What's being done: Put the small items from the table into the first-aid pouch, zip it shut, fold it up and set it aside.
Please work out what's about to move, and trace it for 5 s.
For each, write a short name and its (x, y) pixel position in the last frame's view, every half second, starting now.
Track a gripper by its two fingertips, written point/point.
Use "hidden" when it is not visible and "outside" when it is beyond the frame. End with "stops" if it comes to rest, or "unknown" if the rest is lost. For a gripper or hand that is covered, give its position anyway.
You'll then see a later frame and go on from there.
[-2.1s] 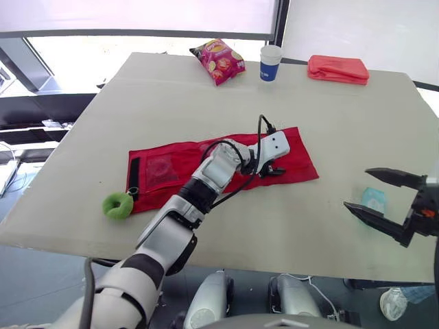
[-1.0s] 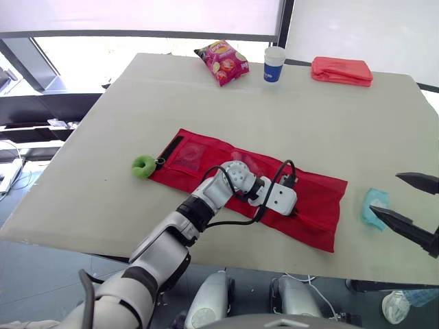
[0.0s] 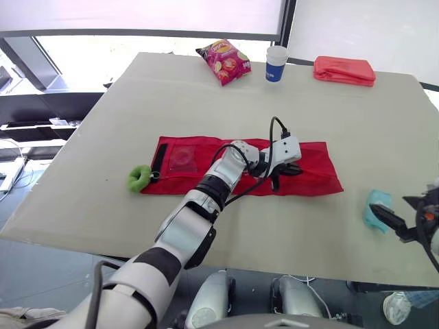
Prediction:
red first-aid pouch: (242, 167) (255, 169) (257, 169) (258, 171) (258, 174) (258, 176) (259, 177) (261, 178) (262, 178) (263, 178) (285, 178)
small teal packet: (377, 210) (376, 209) (377, 206) (334, 195) (326, 185) (321, 180) (324, 177) (327, 174) (327, 174) (327, 173) (345, 169)
green ring zipper pull: (139, 178) (150, 183) (151, 183) (151, 186) (153, 185) (155, 185) (155, 185) (156, 185) (155, 185) (155, 185) (177, 190)
left gripper: (303, 170)/(303, 172) (320, 173)/(320, 176) (321, 174)/(321, 177) (322, 175)/(322, 178) (324, 179)/(324, 181) (326, 181)/(326, 184) (328, 182)/(328, 185) (313, 182)/(313, 190) (270, 181)/(271, 200) (226, 179)/(229, 210) (235, 176)/(239, 210)
right gripper: (369, 204)/(402, 197) (361, 206)/(388, 199) (370, 215)/(377, 210) (330, 202)/(336, 199) (319, 191)/(323, 188) (322, 197)/(335, 191) (322, 195)/(332, 191) (320, 189)/(323, 185) (325, 186)/(327, 183) (330, 183)/(331, 180) (355, 183)/(355, 180)

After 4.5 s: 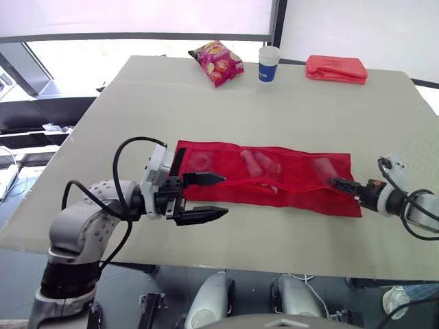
red first-aid pouch: (263, 178) (285, 178) (320, 176) (333, 176) (335, 178) (340, 179) (341, 179) (345, 181) (350, 185) stops
small teal packet: (327, 173) (345, 169) (374, 159) (387, 159) (389, 163) (396, 164) (396, 164) (399, 165) (404, 165) stops
green ring zipper pull: (155, 185) (177, 190) (212, 198) (232, 202) (235, 202) (243, 203) (244, 203) (249, 205) (258, 213) (261, 215) (263, 212)
left gripper: (226, 179)/(229, 210) (235, 176)/(239, 210) (245, 170)/(249, 207) (240, 152)/(249, 182) (241, 162)/(243, 170) (258, 164)/(258, 166) (259, 162)/(259, 165) (268, 157)/(268, 160) (276, 155)/(276, 157) (279, 169)/(279, 172) (276, 177)/(276, 180)
right gripper: (330, 183)/(331, 180) (355, 183)/(355, 180) (391, 175)/(392, 173) (405, 169)/(427, 156) (356, 178)/(375, 144) (337, 190)/(351, 150) (334, 191)/(348, 152) (335, 192)/(351, 153) (335, 193)/(352, 155) (334, 197)/(351, 160) (324, 199)/(341, 168)

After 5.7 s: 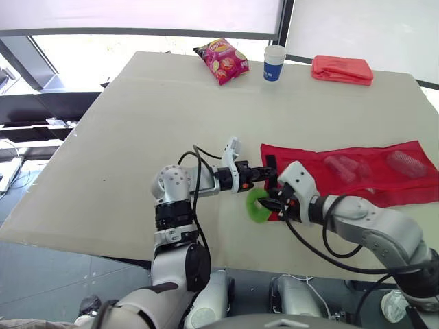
red first-aid pouch: (353, 180) (348, 175) (307, 167) (283, 163) (280, 165) (282, 167) stops
small teal packet: (407, 164) (402, 161) (368, 150) (345, 154) (344, 161) (347, 163) (347, 163) (347, 164) (348, 164) stops
green ring zipper pull: (259, 205) (272, 191) (345, 162) (404, 162) (392, 179) (381, 184) (352, 195) (352, 195) (355, 200) (367, 221) (364, 220)
left gripper: (276, 171)/(276, 173) (272, 168)/(272, 171) (232, 168)/(232, 171) (198, 156)/(198, 159) (195, 143)/(201, 147) (210, 137)/(223, 148) (252, 158)/(261, 182) (253, 159)/(262, 184) (254, 160)/(263, 186) (255, 162)/(263, 189) (259, 162)/(267, 188)
right gripper: (257, 199)/(268, 191) (273, 186)/(275, 184) (350, 163)/(353, 160) (408, 168)/(409, 165) (398, 181)/(399, 178) (386, 191)/(392, 186) (353, 215)/(372, 204) (342, 214)/(360, 199) (339, 218)/(355, 199) (369, 241)/(381, 219) (367, 210)/(380, 197)

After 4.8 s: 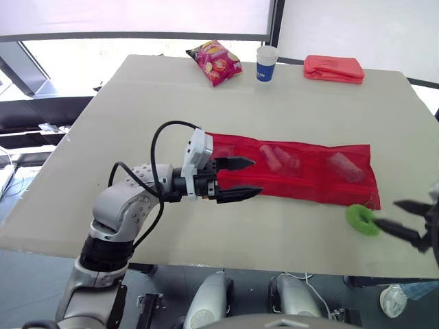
red first-aid pouch: (283, 169) (285, 170) (283, 170) (302, 171) (284, 170) (257, 168) (254, 168) (257, 168) (261, 167) (267, 166) (271, 166)
small teal packet: (346, 167) (347, 168) (346, 167) (363, 168) hidden hidden hidden hidden hidden hidden hidden
green ring zipper pull: (363, 219) (365, 220) (363, 219) (369, 219) hidden hidden hidden hidden (307, 180) (313, 178) (316, 178)
left gripper: (256, 162)/(264, 188) (263, 161)/(271, 188) (265, 159)/(271, 190) (263, 157)/(269, 187) (249, 162)/(258, 190) (234, 170)/(245, 194) (227, 177)/(236, 196) (222, 183)/(228, 197) (218, 190)/(220, 199) (223, 187)/(225, 192) (223, 174)/(225, 178)
right gripper: (372, 221)/(393, 203) (358, 194)/(362, 189) (354, 186)/(354, 184) (383, 189)/(384, 186) (340, 184)/(341, 181) (277, 177)/(277, 174) (276, 179)/(277, 166) (290, 183)/(292, 158) (305, 187)/(308, 150) (307, 186)/(312, 148) (306, 186)/(312, 148)

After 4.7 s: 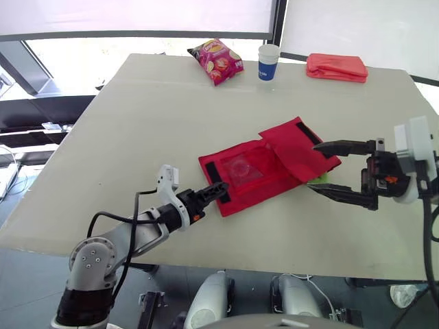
red first-aid pouch: (270, 166) (271, 166) (268, 164) (262, 160) (256, 156) (254, 157) (257, 162) (257, 162) (257, 161) (222, 171) (239, 167)
green ring zipper pull: (316, 178) (317, 178) (313, 179) (307, 179) (301, 180) (300, 179) (304, 178) (305, 178) (304, 178) (270, 207) (270, 206)
left gripper: (226, 184)/(228, 188) (221, 167)/(223, 170) (215, 159)/(216, 163) (208, 159)/(209, 162) (201, 159)/(201, 161) (206, 166)/(206, 169) (218, 178)/(219, 181) (223, 195)/(224, 199) (222, 191)/(223, 195) (175, 189)/(175, 192) (215, 178)/(215, 180)
right gripper: (307, 185)/(313, 147) (306, 186)/(312, 148) (306, 186)/(313, 149) (307, 186)/(315, 149) (309, 186)/(318, 149) (308, 185)/(318, 149) (307, 184)/(317, 147) (306, 185)/(314, 149) (298, 180)/(309, 147) (255, 175)/(261, 157) (257, 183)/(261, 165)

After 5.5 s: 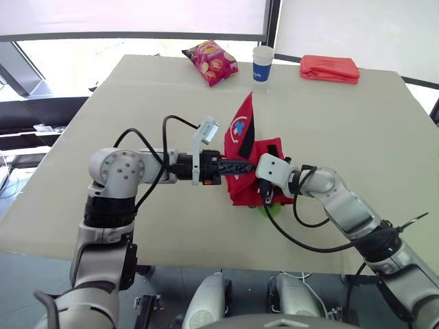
red first-aid pouch: (256, 163) (261, 163) (265, 163) (269, 167) (269, 168) (269, 169) (264, 169) (258, 167) (256, 166) (310, 160) (401, 152)
green ring zipper pull: (269, 206) (275, 208) (281, 210) (283, 209) (282, 209) (280, 210) (271, 209) (259, 207) (257, 206) (318, 203) (418, 198)
left gripper: (255, 166)/(255, 169) (266, 185)/(265, 189) (276, 180)/(275, 184) (291, 187)/(290, 191) (281, 179)/(283, 182) (266, 166)/(270, 171) (250, 160)/(255, 167) (235, 160)/(240, 171) (223, 159)/(227, 177) (239, 152)/(244, 173) (276, 143)/(283, 166)
right gripper: (259, 190)/(262, 173) (263, 193)/(266, 177) (269, 199)/(273, 181) (285, 195)/(300, 175) (284, 181)/(296, 167) (279, 164)/(285, 158) (280, 164)/(283, 161) (284, 171)/(287, 167) (273, 174)/(274, 171) (323, 173)/(324, 170) (418, 165)/(418, 162)

